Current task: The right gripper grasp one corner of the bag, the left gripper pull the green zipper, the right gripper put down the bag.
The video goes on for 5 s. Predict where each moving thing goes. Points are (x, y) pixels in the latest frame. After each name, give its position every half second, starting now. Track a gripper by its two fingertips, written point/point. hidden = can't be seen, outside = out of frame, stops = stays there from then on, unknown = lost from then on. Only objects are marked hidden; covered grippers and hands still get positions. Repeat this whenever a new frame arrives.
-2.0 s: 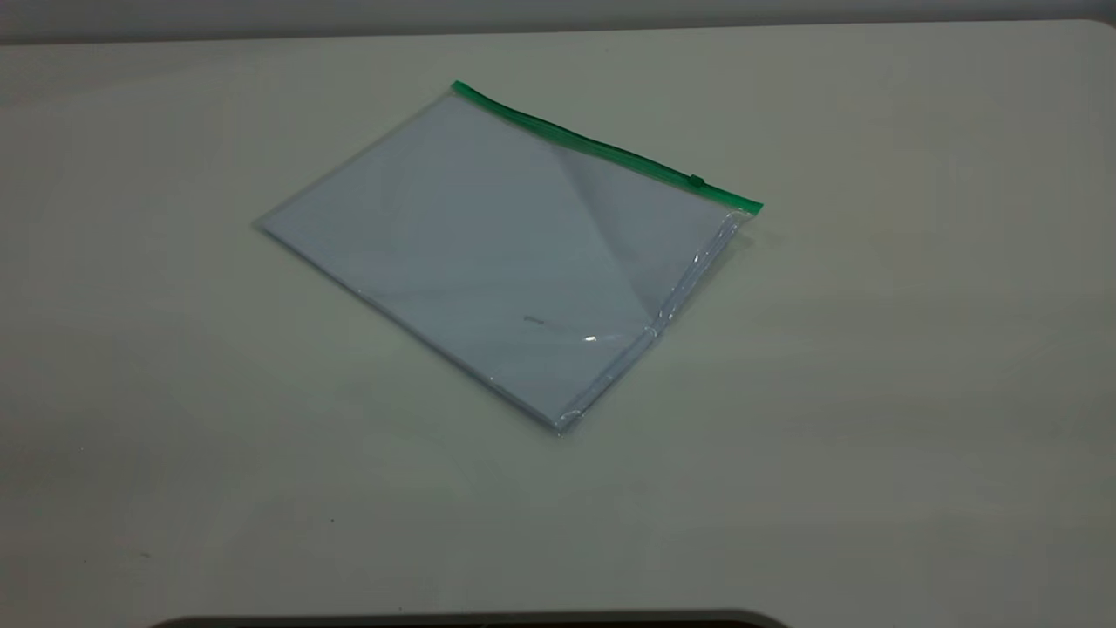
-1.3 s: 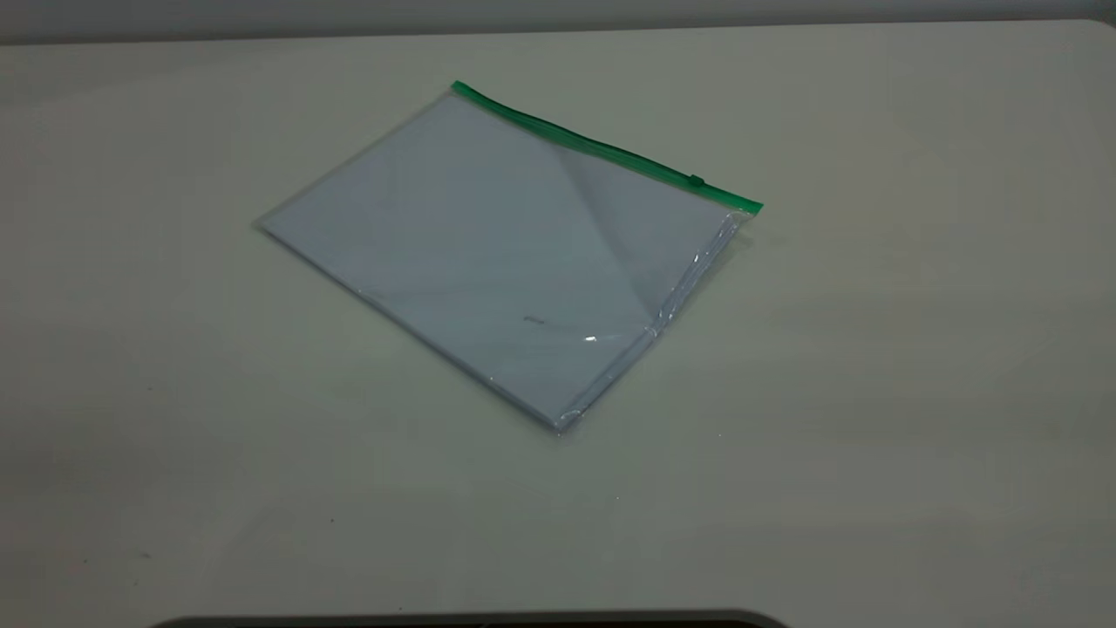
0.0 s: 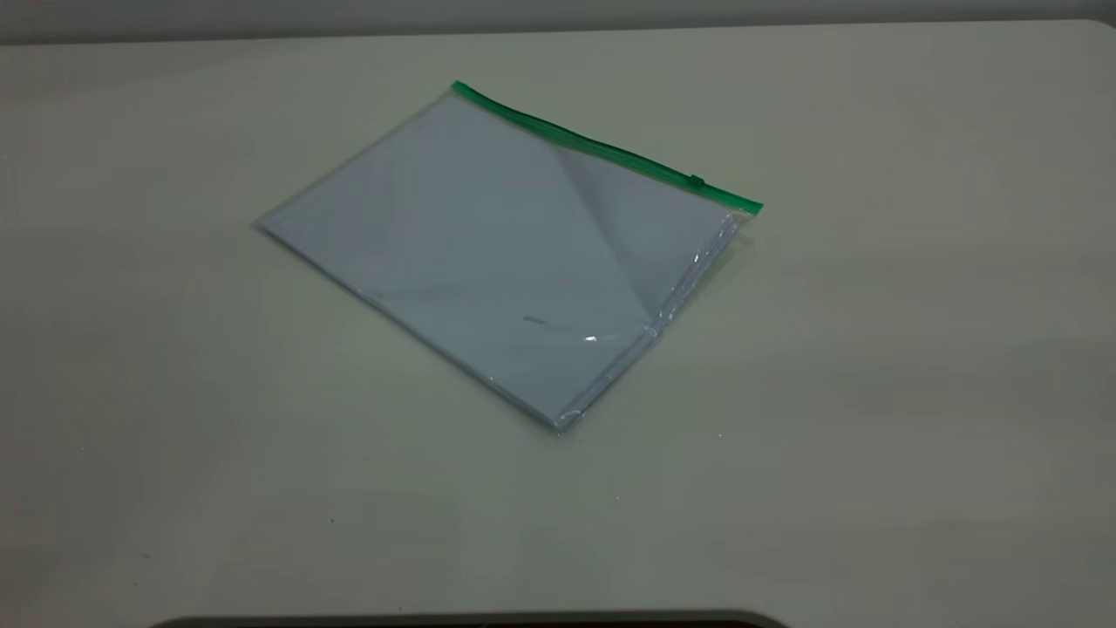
clear plastic bag with green zipper: (511, 248) (511, 248) (511, 248) (511, 248) (510, 247) (510, 261) (515, 277) (522, 256) (523, 253) stops
robot's left gripper: outside outside outside outside outside outside outside outside (607, 22)/(624, 39) (660, 51)/(674, 68) (640, 70)/(653, 85)
robot's right gripper: outside outside (836, 67)/(885, 91) (742, 190)/(779, 209) (707, 219)/(741, 237) (692, 223)/(694, 224) (763, 197)/(765, 198) (665, 122)/(667, 123) stops

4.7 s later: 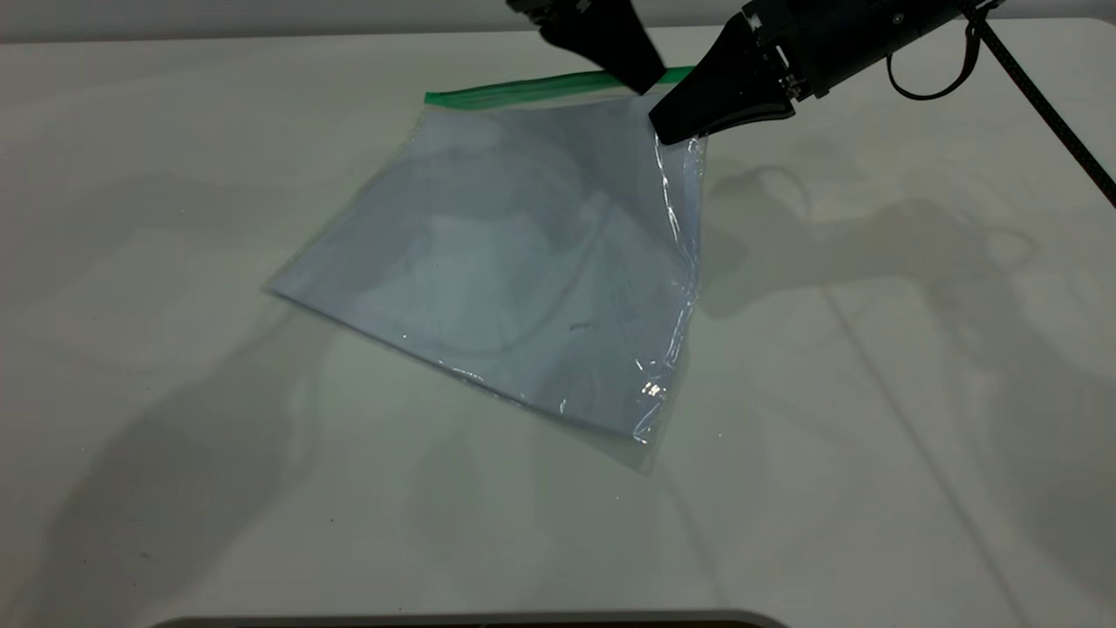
clear plastic bag with green zipper: (523, 255) (534, 247) (545, 240) (556, 232) (563, 222) (563, 224) (562, 229) (564, 227) stops
robot's left gripper: (646, 64)/(660, 80) (643, 70)/(654, 82) (640, 78)/(642, 82) (634, 68)/(637, 71) (572, 62)/(574, 66) (495, 95)/(498, 99) (396, 122)/(400, 127) (328, 136)/(332, 141) (392, 58)/(404, 70) (425, 98)/(439, 114) (429, 112)/(443, 127)
robot's right gripper: (665, 127)/(667, 128) (667, 129)/(668, 130) (669, 126)/(671, 127) (699, 88)/(700, 88) (699, 66)/(700, 67) (697, 60)/(698, 61) stops

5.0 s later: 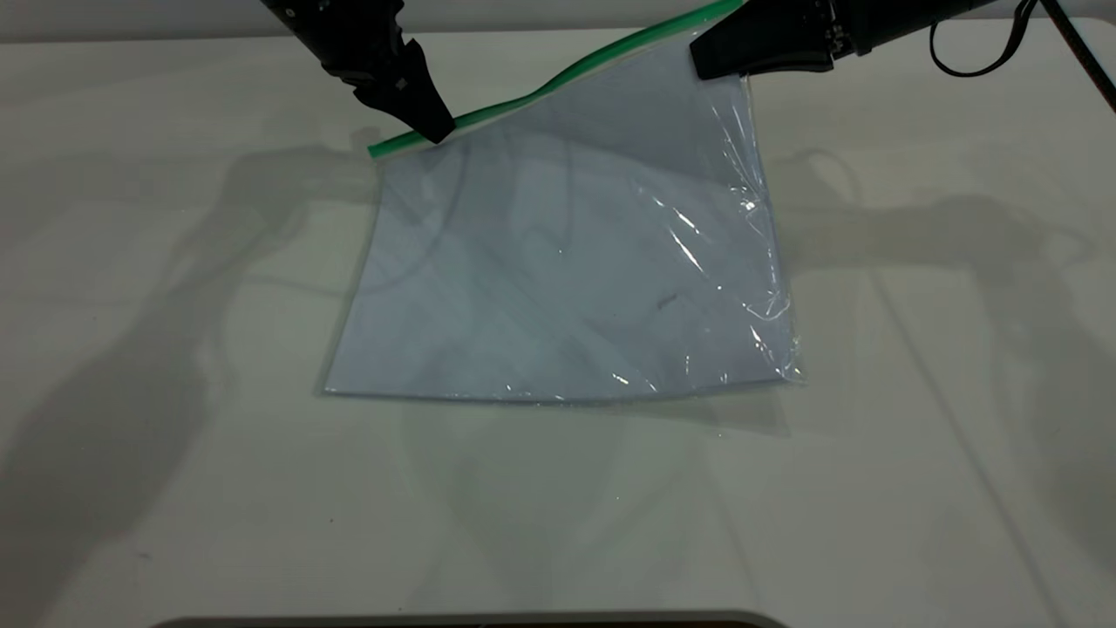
clear plastic bag with green zipper: (572, 229) (573, 231) (574, 232) (584, 228) (596, 221) (595, 209) (597, 208) (599, 208) (595, 205) (593, 199) (586, 249)
robot's left gripper: (430, 115)/(444, 131) (432, 126)/(440, 135) (417, 140)/(418, 142) (419, 133)/(422, 136) (425, 68)/(432, 83) (435, 110)/(442, 126) (436, 117)/(439, 124) (425, 132)/(427, 137) (390, 136)/(392, 142) (377, 126)/(381, 132) outside
robot's right gripper: (704, 58)/(705, 60) (704, 61)/(705, 62) (704, 61)/(705, 62) (705, 62)/(705, 63) (722, 36)/(723, 37) (711, 28)/(711, 29) (713, 20)/(713, 21) (711, 19)/(712, 20) (703, 13)/(704, 14) (703, 11)/(704, 12) (703, 96)/(709, 97)

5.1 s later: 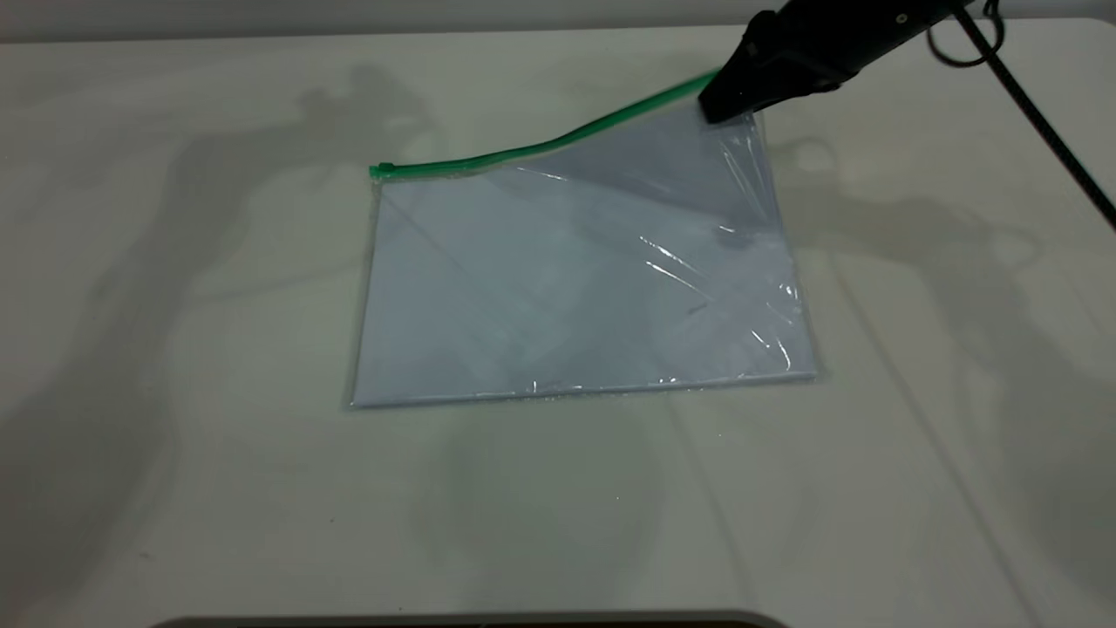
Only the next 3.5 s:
robot's right gripper: (710, 105)/(727, 102) outside outside outside outside outside outside outside

